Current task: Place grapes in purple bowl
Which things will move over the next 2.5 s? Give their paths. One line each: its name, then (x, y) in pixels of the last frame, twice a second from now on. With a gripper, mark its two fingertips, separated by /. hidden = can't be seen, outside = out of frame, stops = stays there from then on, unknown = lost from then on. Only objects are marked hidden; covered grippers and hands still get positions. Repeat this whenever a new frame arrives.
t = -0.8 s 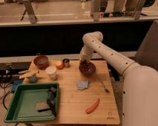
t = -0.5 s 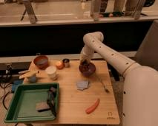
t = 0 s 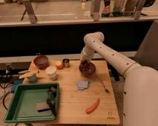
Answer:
robot's right gripper: (84, 65)/(82, 64) (86, 65)/(81, 64) (86, 65)/(81, 64) (88, 64)/(81, 64) (89, 64)/(80, 64) (90, 64)/(81, 63)

